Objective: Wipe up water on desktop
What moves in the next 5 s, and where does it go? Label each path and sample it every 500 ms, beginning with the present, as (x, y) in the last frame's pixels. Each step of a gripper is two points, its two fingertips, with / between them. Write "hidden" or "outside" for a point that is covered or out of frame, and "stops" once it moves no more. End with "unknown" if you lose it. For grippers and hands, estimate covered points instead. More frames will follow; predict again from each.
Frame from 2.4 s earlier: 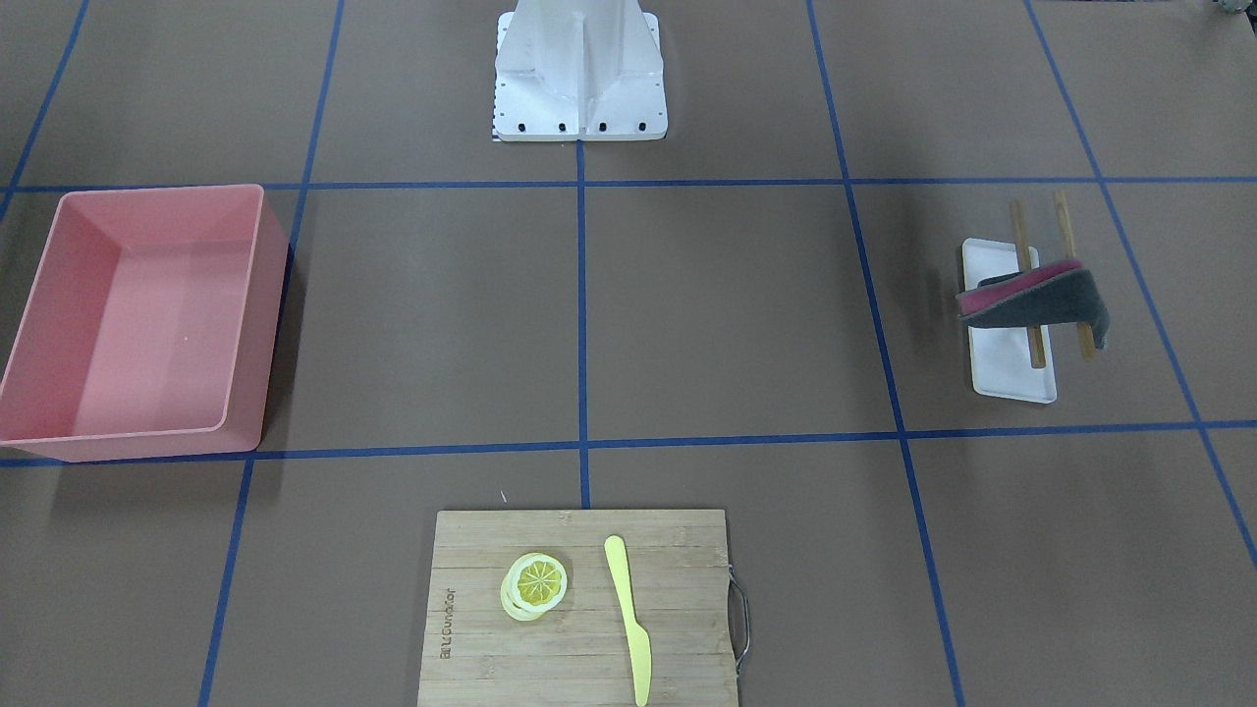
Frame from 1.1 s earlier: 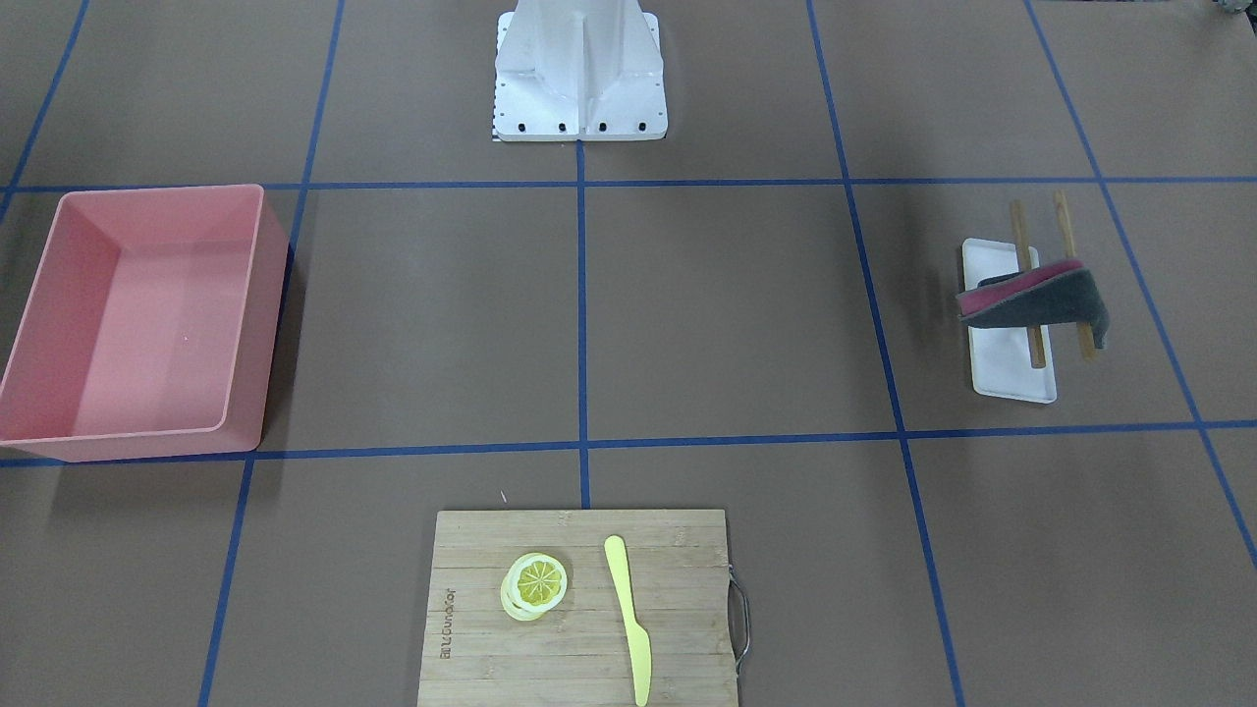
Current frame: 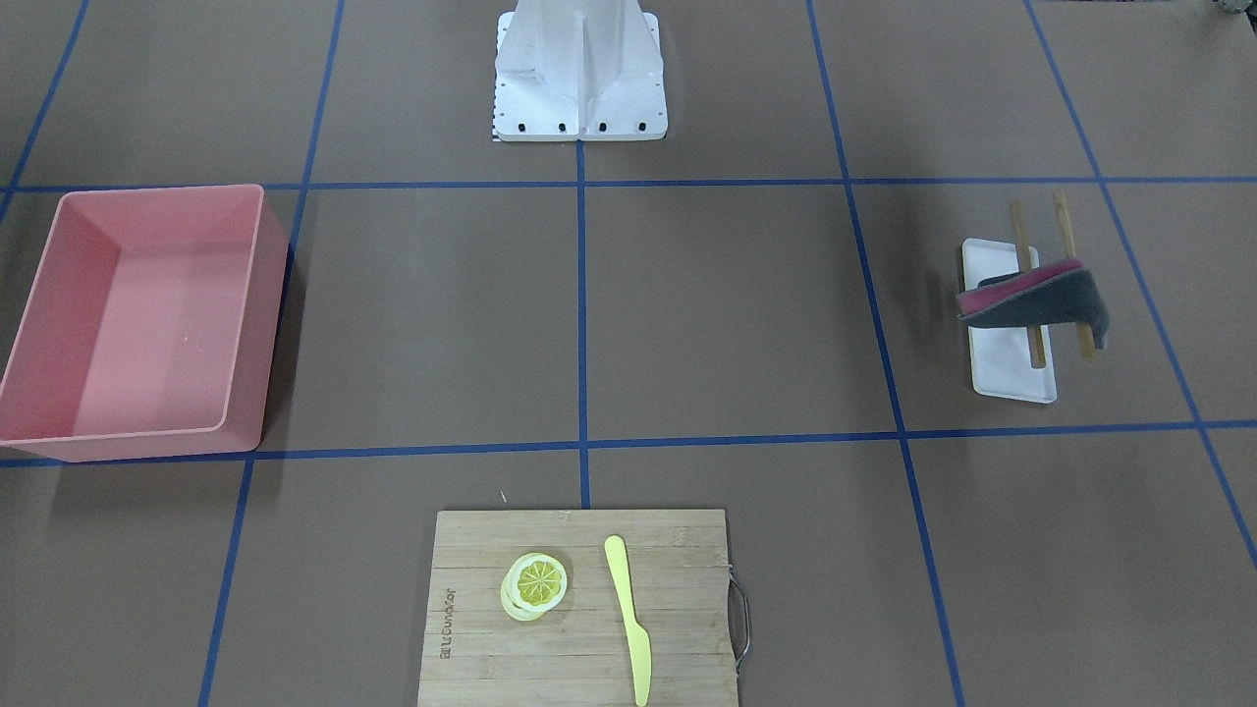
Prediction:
grey and pink cloth: (1037, 298) (1037, 298) (1037, 298) (1037, 298) (1037, 298) (1037, 298) (1034, 297) (1044, 294) (1059, 291) (1047, 299) (981, 331)
robot's left gripper: outside outside (1250, 304)/(1183, 302) (1145, 307)/(1081, 301) (1117, 304)/(1055, 297) (1109, 296)/(1055, 290) (1085, 295)/(1070, 294) (1088, 282)/(1086, 282) (1128, 265)/(1126, 265) (1116, 280)/(1115, 280) (1038, 316)/(1037, 317)
robot's right gripper: outside outside outside outside outside outside outside outside outside outside (12, 357)/outside

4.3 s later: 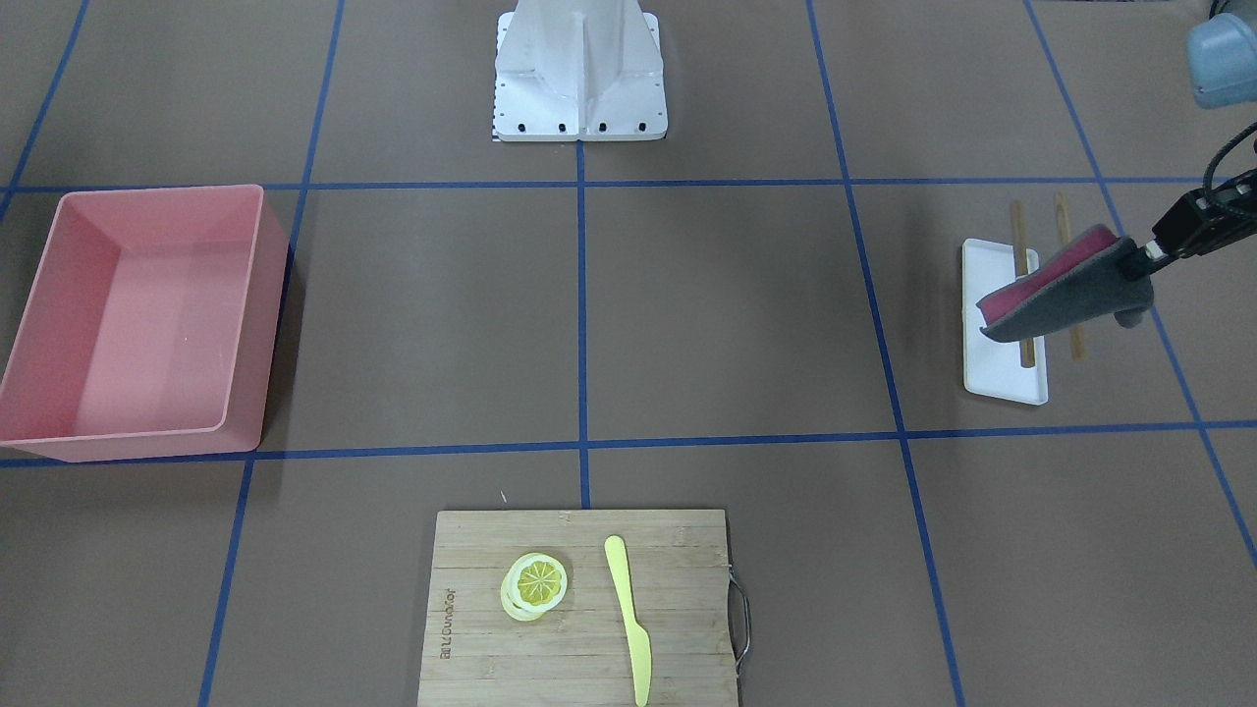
grey and pink cloth: (1068, 289) (1003, 321) (902, 342) (798, 331) (708, 297) (644, 274) (619, 267) (593, 260) (585, 257) (584, 257) (549, 274)
robot's left gripper: (1128, 272)/(1126, 272) (1070, 301)/(1069, 301) (952, 334)/(950, 334) (820, 317)/(818, 318) (723, 280)/(721, 280) (668, 256)/(665, 257) (635, 256)/(632, 257) (609, 244)/(606, 244) (602, 245)/(600, 245) (602, 245)/(599, 246) (621, 260)/(587, 265)
robot's right gripper: outside outside (102, 368)/(10, 421) (289, 326)/(201, 393) (461, 274)/(393, 340) (533, 245)/(475, 308) (564, 225)/(510, 285) (578, 221)/(528, 277) (568, 236)/(542, 265) (553, 249)/(552, 250) (550, 245)/(549, 247)

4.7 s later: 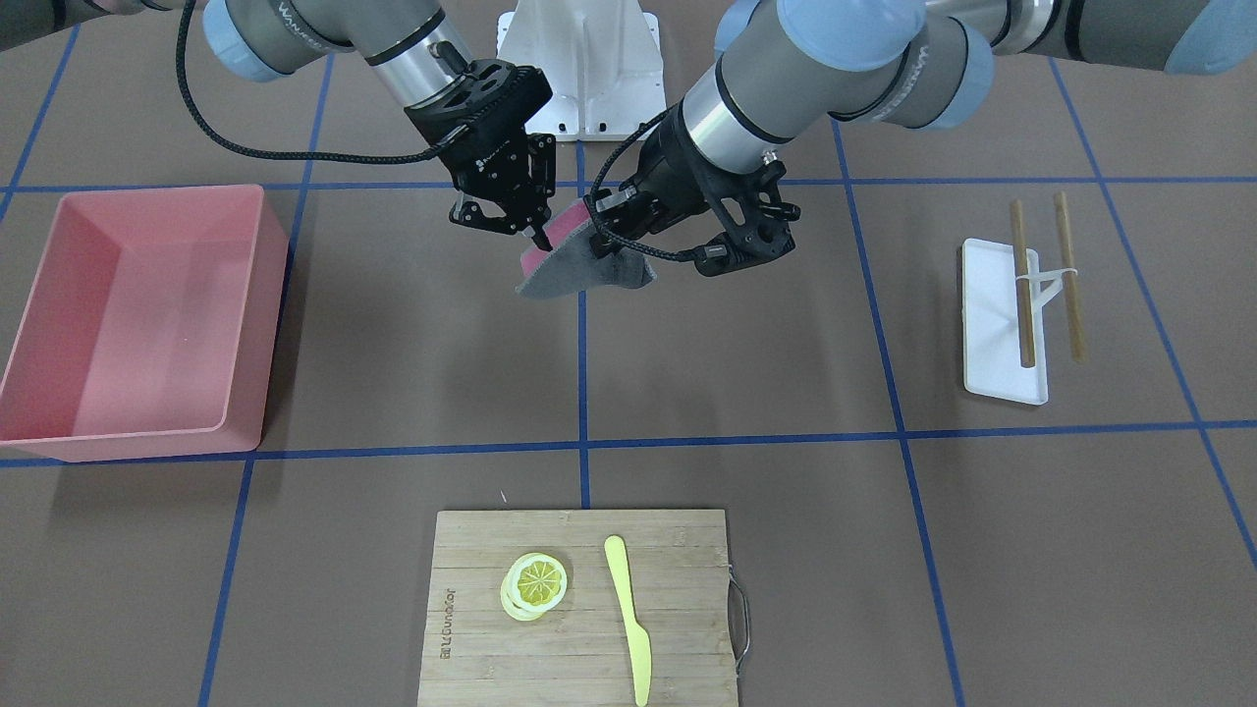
grey and pink cloth: (583, 257) (517, 290) (451, 322) (395, 358) (364, 402) (343, 434) (399, 385) (455, 336) (506, 278) (552, 227) (519, 277)
robot's left gripper: (602, 247)/(599, 247) (646, 271)/(595, 278) (778, 276)/(717, 287) (941, 288)/(884, 291) (1036, 299)/(981, 300) (1064, 305)/(1010, 307) (1156, 316)/(1093, 307) (1254, 320)/(1180, 306) outside/(1199, 312) outside/(1215, 316) outside/(1212, 317)
robot's right gripper: (553, 246)/(551, 248) (539, 245)/(538, 247) (472, 271)/(470, 273) (375, 341)/(373, 342) (327, 406)/(325, 407) (330, 415)/(328, 416) (398, 363)/(397, 364) (462, 297)/(461, 298) (519, 227)/(518, 228) (543, 197)/(542, 198) (504, 273)/(503, 274)

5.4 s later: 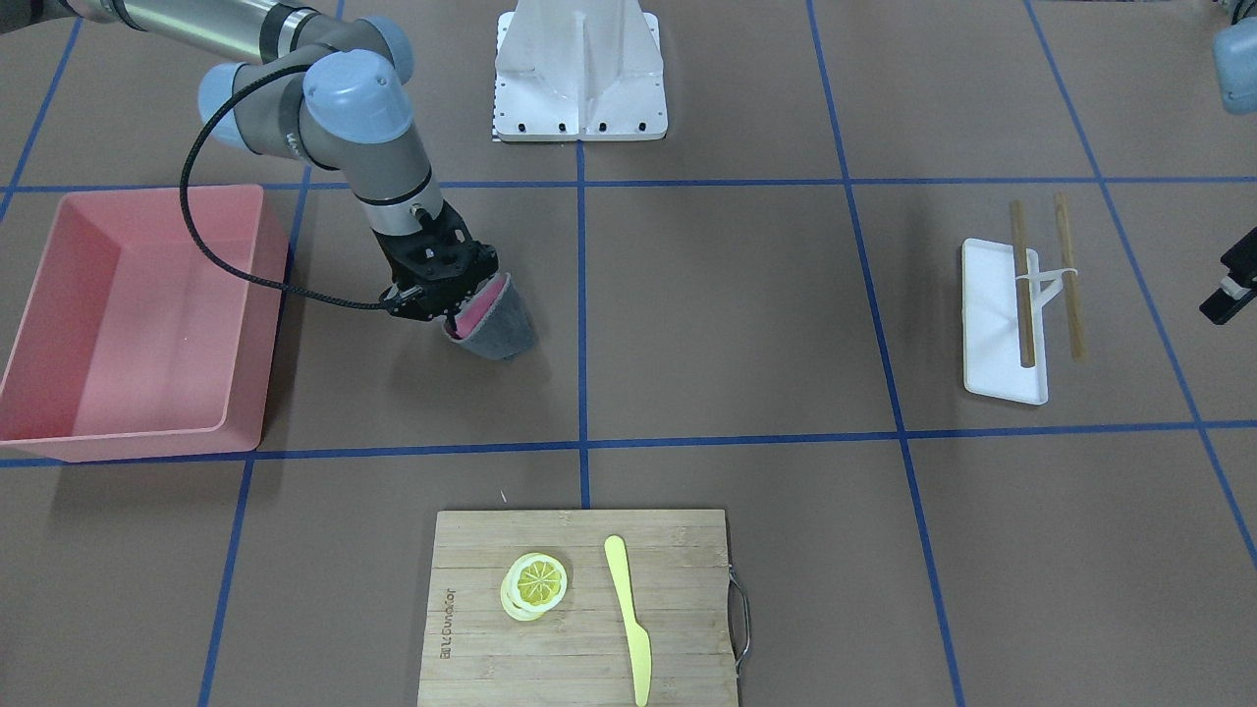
grey and pink cloth: (491, 318) (468, 348) (445, 379) (423, 407) (463, 344) (472, 294) (474, 270) (461, 302) (435, 350) (409, 399) (337, 390)
robot's left gripper: outside/(1212, 319) outside/(1231, 327) outside outside outside outside stops
robot's right gripper: (457, 325)/(456, 326) (386, 380)/(385, 381) (347, 409)/(346, 409) (392, 385)/(390, 386) (441, 312)/(439, 313) (450, 236)/(449, 237) (438, 248)/(437, 249) (407, 304)/(406, 305) (378, 355)/(377, 356) (366, 394)/(364, 395) (326, 397)/(324, 398)

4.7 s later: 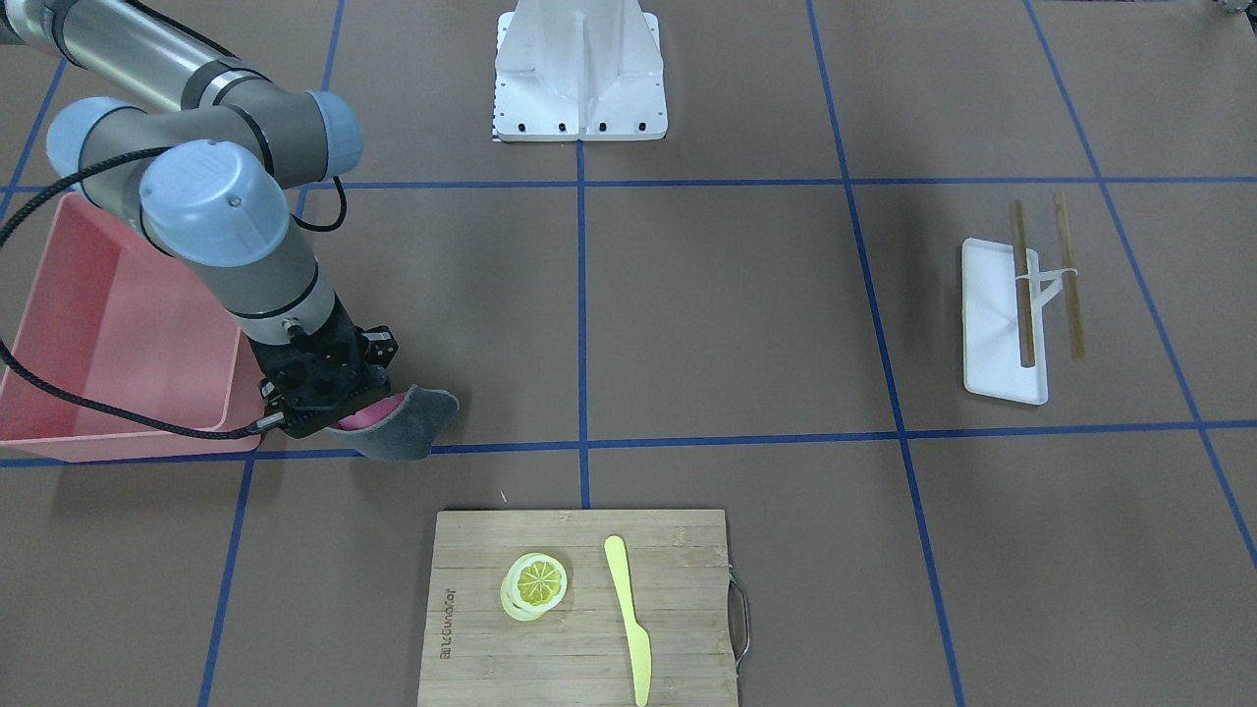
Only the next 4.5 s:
grey and pink cloth: (397, 422) (282, 361) (179, 310) (179, 346) (179, 383) stops
robot's right gripper: (361, 404)/(359, 405) (251, 363)/(248, 364) (123, 272)/(121, 273) (106, 278)/(103, 279) (105, 301)/(44, 323) outside outside outside outside outside

